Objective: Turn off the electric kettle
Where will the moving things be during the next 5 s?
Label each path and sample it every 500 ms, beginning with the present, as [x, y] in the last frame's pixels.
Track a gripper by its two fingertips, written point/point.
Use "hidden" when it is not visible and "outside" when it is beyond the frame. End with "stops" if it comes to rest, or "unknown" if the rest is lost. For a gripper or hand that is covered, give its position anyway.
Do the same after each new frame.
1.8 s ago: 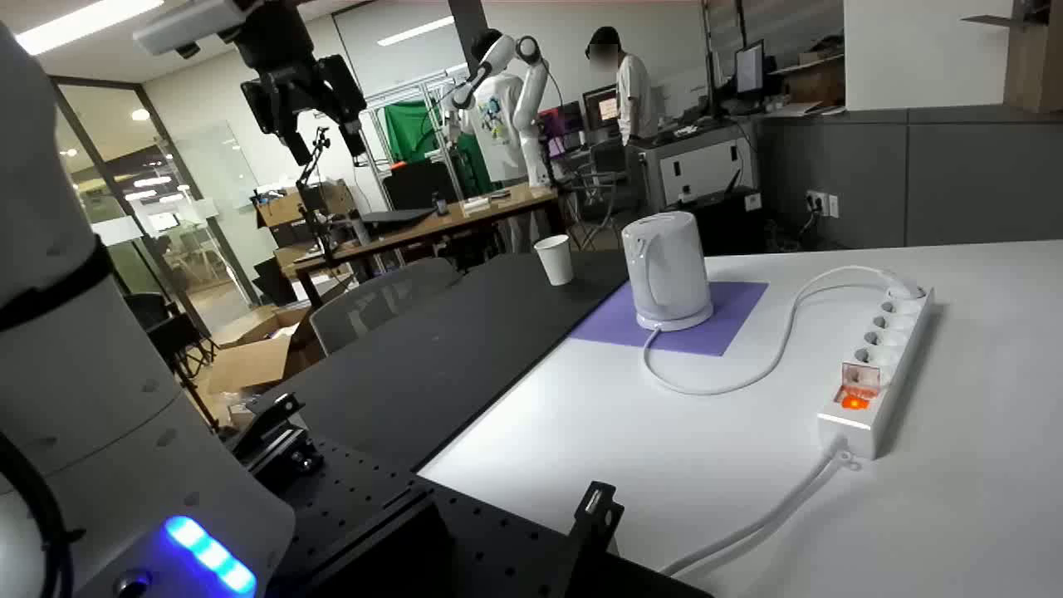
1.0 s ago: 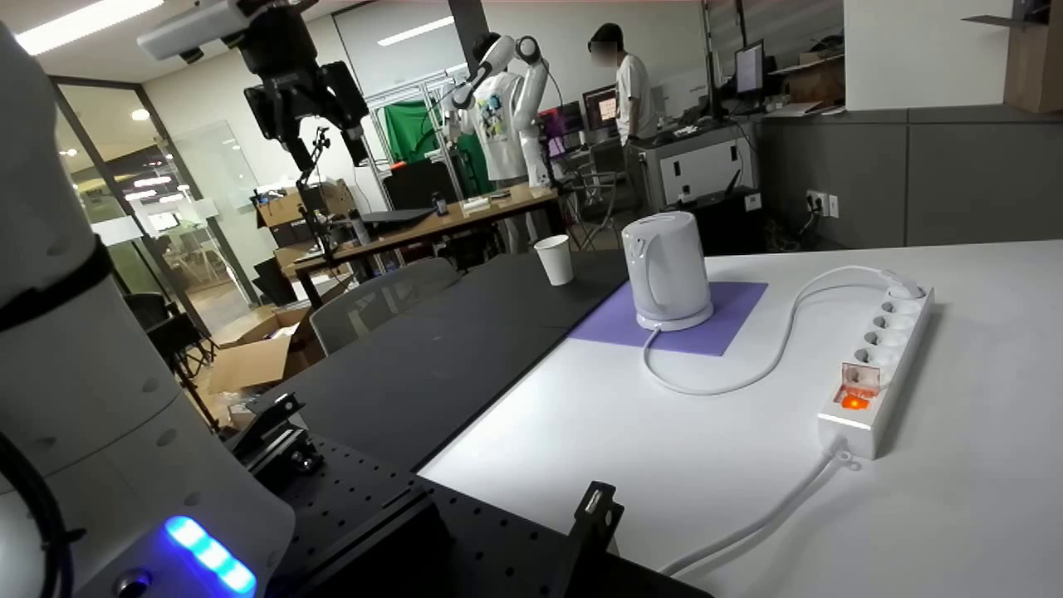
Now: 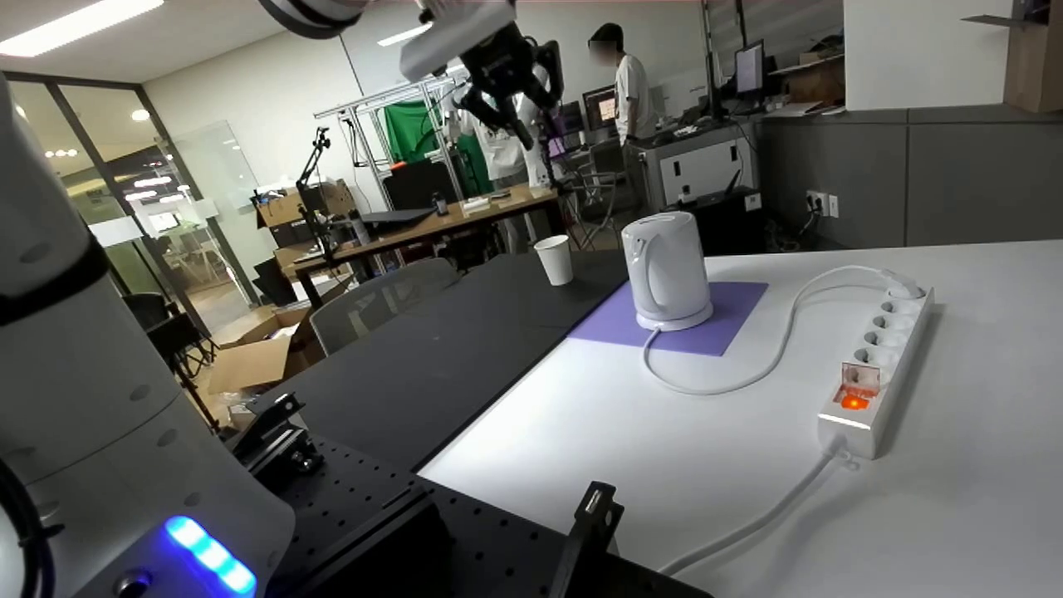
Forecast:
gripper: [559, 130]/[531, 143] [595, 162]/[595, 162] [614, 175]/[614, 175] [614, 175]/[614, 175] [618, 199]/[618, 199] [630, 229]/[630, 229] [643, 236]/[642, 236] [645, 233]/[644, 233] [653, 223]/[653, 223] [647, 228]/[647, 228] [639, 227]/[638, 227]

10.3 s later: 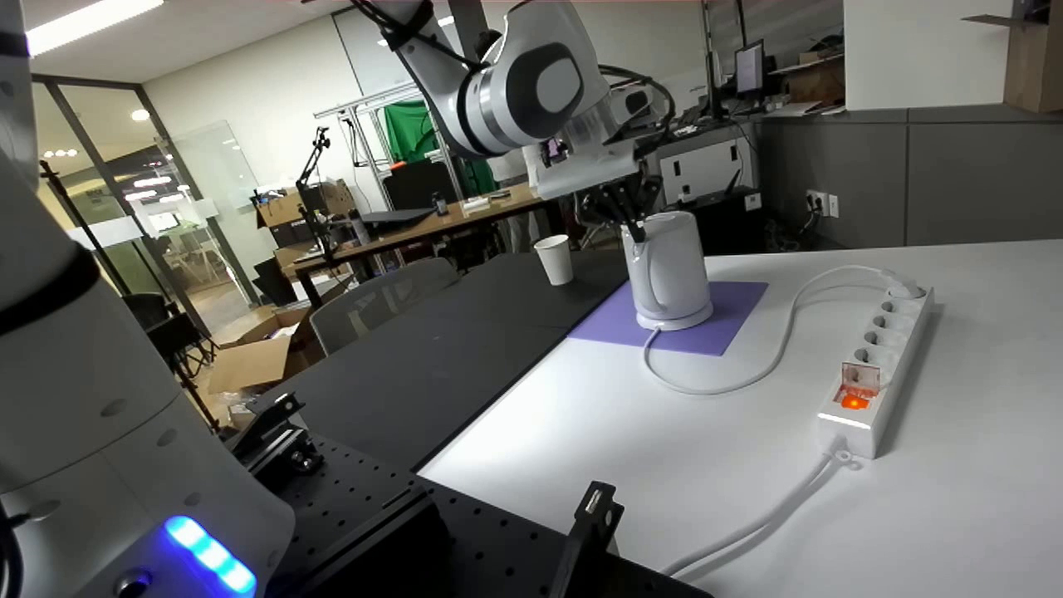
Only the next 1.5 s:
gripper: [641, 236]/[641, 236] [641, 228]/[641, 228] [644, 201]/[633, 205] [662, 191]/[622, 202]

